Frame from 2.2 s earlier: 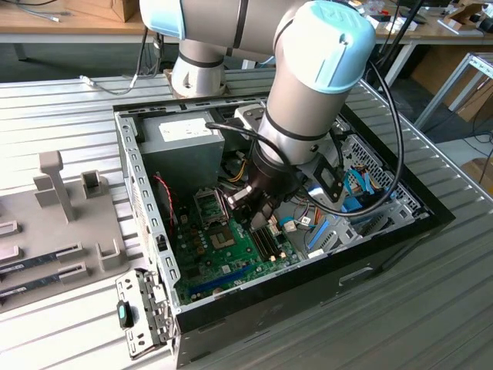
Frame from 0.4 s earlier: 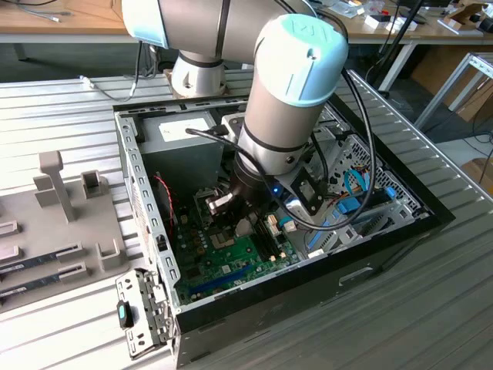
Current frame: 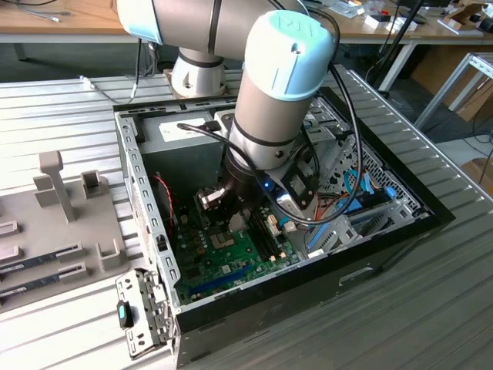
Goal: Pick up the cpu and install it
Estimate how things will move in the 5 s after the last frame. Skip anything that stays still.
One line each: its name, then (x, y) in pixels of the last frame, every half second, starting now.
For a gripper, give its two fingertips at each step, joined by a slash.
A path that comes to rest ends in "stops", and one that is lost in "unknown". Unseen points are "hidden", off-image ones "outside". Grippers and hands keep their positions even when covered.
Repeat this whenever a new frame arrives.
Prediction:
silver square CPU: (237, 223) (233, 224) (231, 226) (230, 227) (226, 230) (224, 232) (223, 233) stops
gripper: (245, 220)/(225, 227) (245, 220)/(225, 226) (240, 223)/(220, 230) (238, 224)/(218, 231) (234, 226)/(214, 232) (233, 229)/(213, 235) (233, 230)/(213, 236) (232, 231)/(212, 237) stops

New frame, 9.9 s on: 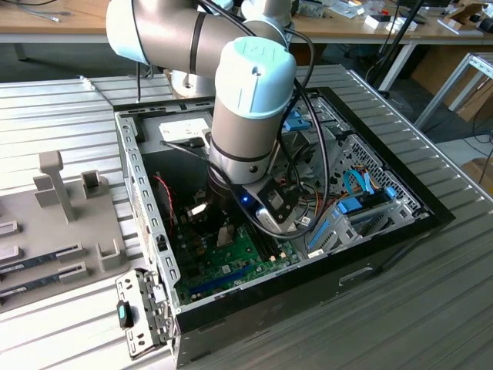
gripper: (231, 235)/(214, 240) (230, 235)/(215, 240) (230, 235)/(215, 240) (230, 236)/(215, 240) (231, 235)/(215, 240) (230, 236)/(215, 240) (230, 236)/(214, 240) (236, 234)/(209, 241) (236, 233)/(210, 240) stops

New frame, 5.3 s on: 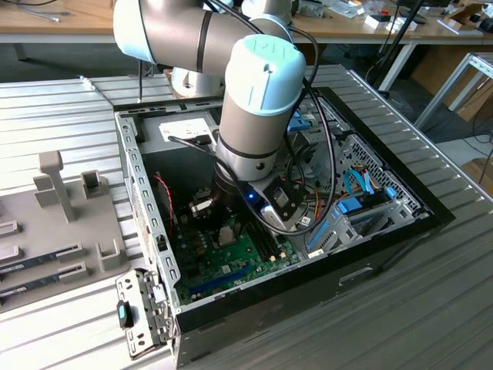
gripper: (237, 232)/(216, 238) (237, 232)/(216, 238) (236, 233)/(215, 239) (236, 233)/(214, 239) (232, 234)/(211, 240) stops

